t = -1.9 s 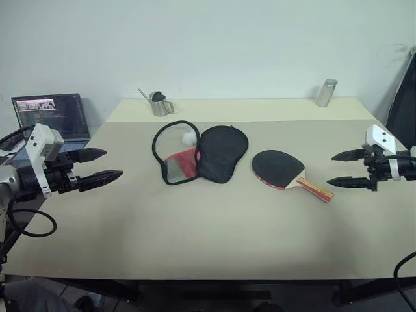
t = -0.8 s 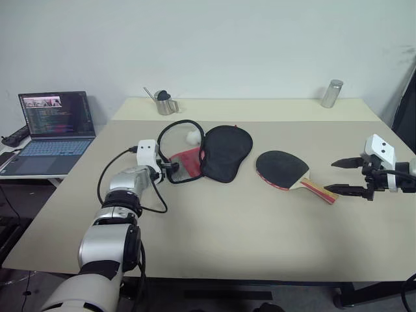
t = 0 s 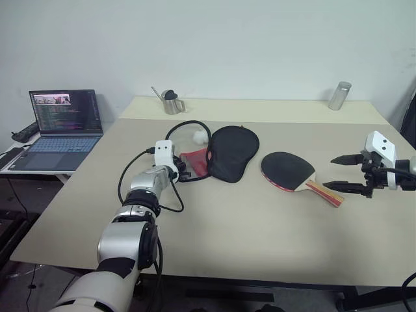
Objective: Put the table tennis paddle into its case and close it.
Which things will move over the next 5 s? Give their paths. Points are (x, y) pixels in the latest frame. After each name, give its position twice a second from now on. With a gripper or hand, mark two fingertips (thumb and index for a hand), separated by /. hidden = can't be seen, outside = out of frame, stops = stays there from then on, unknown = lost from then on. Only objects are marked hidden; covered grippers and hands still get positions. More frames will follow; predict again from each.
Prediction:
black and red paddle case: (211, 151) (197, 153) (202, 156) (214, 152) (220, 153) (218, 155) (218, 155) (213, 156) (210, 157) (208, 157) (207, 156)
table tennis paddle: (296, 175) (291, 174) (292, 175) (292, 175) (292, 175) (292, 175) (293, 175) (288, 174) (292, 168) (291, 138) (235, 117)
white plush zipper charm: (201, 137) (189, 138) (194, 138) (198, 137) (197, 137) (196, 138) (197, 138) (192, 138) (190, 139) (187, 139) (186, 138)
left gripper: (184, 165)/(191, 174) (166, 165)/(176, 176) (172, 169)/(182, 181) (190, 165)/(200, 176) (197, 167)/(206, 178) (193, 168)/(200, 173) (172, 170)/(187, 183) (172, 168)/(188, 185) (172, 167)/(189, 185) (170, 165)/(186, 182) (169, 164)/(186, 181)
right gripper: (330, 161)/(322, 185) (333, 162)/(325, 185) (333, 161)/(324, 185) (332, 162)/(324, 185) (332, 162)/(324, 186) (332, 164)/(324, 187) (333, 177)/(319, 194) (314, 174)/(300, 190) (310, 176)/(301, 186) (306, 154)/(297, 160) (248, 136)/(239, 141)

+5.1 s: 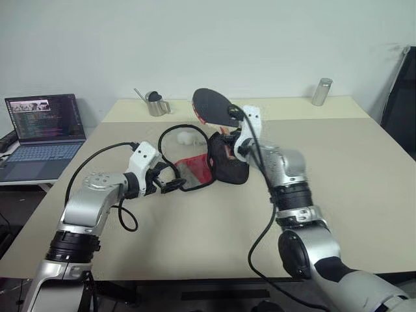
black and red paddle case: (207, 156) (198, 157) (196, 157) (196, 157) (196, 157) (200, 157) (202, 157) (204, 157) (206, 156) (211, 155) (228, 148)
table tennis paddle: (216, 115) (218, 136) (220, 141) (221, 144) (222, 150) (226, 150) (228, 150) (230, 150) (232, 150) stops
white plush zipper charm: (186, 138) (177, 139) (175, 140) (175, 140) (175, 140) (179, 139) (181, 139) (183, 138) (185, 138) stops
left gripper: (170, 164)/(187, 181) (169, 170)/(187, 186) (168, 172)/(186, 188) (167, 173)/(185, 189) (167, 173)/(185, 189) (171, 162)/(188, 176) (127, 159)/(150, 166) (146, 163)/(162, 172) (165, 167)/(174, 179) (185, 166)/(189, 180) (220, 148)/(223, 169)
right gripper: (229, 135)/(221, 138) (225, 151)/(216, 154) (225, 155)/(216, 157) (224, 158)/(215, 161) (229, 161)/(211, 163) (242, 129)/(225, 133) (263, 151)/(253, 170) (266, 145)/(256, 164) (270, 138)/(259, 159) (274, 133)/(262, 154) (283, 127)/(271, 149)

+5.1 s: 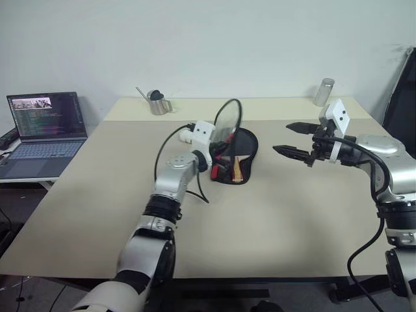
black and red paddle case: (231, 147) (235, 153) (234, 153) (231, 153) (225, 154) (221, 154) (220, 153) (225, 174) (232, 202) (238, 219) (237, 220)
table tennis paddle: (235, 150) (235, 150) (234, 150) (231, 150) (224, 151) (221, 151) (220, 151) (226, 170) (232, 197) (238, 212) (237, 213)
white plush zipper charm: (188, 136) (187, 137) (187, 137) (185, 137) (178, 138) (177, 138) (179, 138) (186, 146) (194, 159) (194, 170) (199, 171)
left gripper: (228, 144)/(230, 166) (218, 153)/(224, 172) (185, 149)/(198, 162) (164, 172)/(179, 192) (158, 178)/(175, 198) (157, 178)/(174, 198) (158, 176)/(175, 196) (165, 175)/(181, 195) (173, 174)/(187, 195) (179, 171)/(191, 193) (176, 169)/(189, 190)
right gripper: (285, 126)/(272, 148) (290, 129)/(275, 150) (265, 147)/(273, 159) (245, 157)/(256, 171) (226, 159)/(234, 172) (219, 161)/(226, 172) (221, 164)/(224, 171) (230, 189)/(231, 194) (242, 223)/(243, 226) (256, 244)/(257, 245) (272, 242)/(275, 235)

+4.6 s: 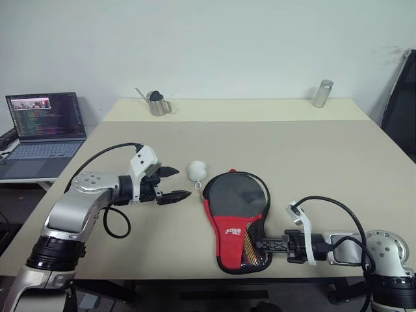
white plush zipper charm: (198, 171) (199, 171) (202, 171) (202, 171) (202, 171) (200, 168) (198, 162) (214, 153) (248, 156) (263, 168) (259, 169)
left gripper: (179, 171)/(192, 193) (176, 169)/(188, 190) (174, 157)/(189, 175) (182, 153)/(200, 166) (192, 162)/(208, 175) (193, 163)/(206, 176) (190, 158)/(203, 169) (206, 148)/(221, 157) (240, 147)/(255, 156) (258, 159)/(270, 173) (258, 160)/(265, 184)
right gripper: (255, 244)/(257, 246) (276, 242)/(280, 232) (260, 211)/(270, 195) (223, 198)/(238, 181) (213, 213)/(229, 195) (211, 217)/(226, 198) (209, 222)/(223, 202) (207, 229)/(220, 208) (207, 233)/(220, 212) stops
human hand on the left: outside outside outside outside outside outside outside outside (36, 173)/(51, 143) (35, 202)/(64, 169) (9, 206)/(38, 171)

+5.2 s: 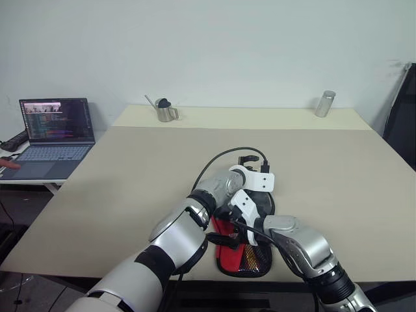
white plush zipper charm: (258, 169) (255, 169) (253, 168) (252, 167) (253, 168) (251, 168) (253, 168) (266, 168) (282, 168) (283, 170) (282, 174)
left gripper: (259, 158)/(263, 189) (252, 159)/(251, 185) (231, 158)/(235, 182) (229, 174)/(238, 195) (232, 187)/(245, 207) (230, 191)/(245, 210) (231, 191)/(245, 211) (232, 191)/(247, 209) (236, 189)/(250, 209) (244, 181)/(258, 202) (246, 183)/(259, 203)
right gripper: (206, 236)/(219, 215) (203, 236)/(217, 215) (228, 227)/(237, 205) (251, 169)/(265, 152) (247, 154)/(265, 148) (243, 163)/(260, 159) (247, 166)/(258, 163) (260, 165)/(270, 163) (277, 167)/(286, 164) (277, 170)/(286, 166) (277, 173)/(286, 169)
human hand on the left: (0, 198)/(20, 166) outside outside outside (3, 169)/(19, 171) (11, 186)/(31, 186) (14, 190)/(36, 190) (26, 199)/(47, 197) (20, 223)/(41, 221) (9, 227)/(28, 225) (4, 234)/(20, 233)

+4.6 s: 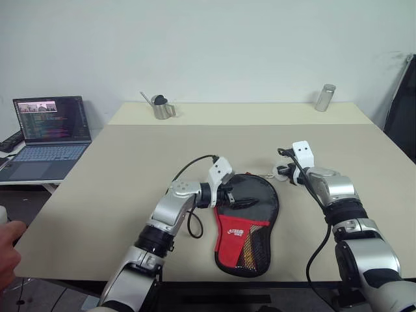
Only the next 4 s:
white plush zipper charm: (283, 171) (282, 174) (282, 177) (298, 199) (301, 229) (299, 265) (296, 295) (278, 302) (264, 290)
left gripper: (246, 179)/(259, 200) (246, 184)/(259, 204) (246, 189)/(259, 208) (246, 189)/(260, 208) (246, 189)/(260, 208) (246, 189)/(259, 208) (246, 189)/(258, 207) (244, 187)/(257, 206) (217, 192)/(229, 213)
right gripper: (278, 171)/(286, 167) (277, 174)/(286, 170) (277, 177)/(285, 172) (292, 198)/(301, 192) (295, 229)/(302, 219) (294, 267)/(298, 252) (291, 300)/(293, 279) (291, 306)/(280, 275) (291, 257)/(284, 225)
human hand on the left: (6, 228)/(25, 226) (3, 236)/(18, 235) (0, 244)/(11, 245) outside outside outside outside outside outside

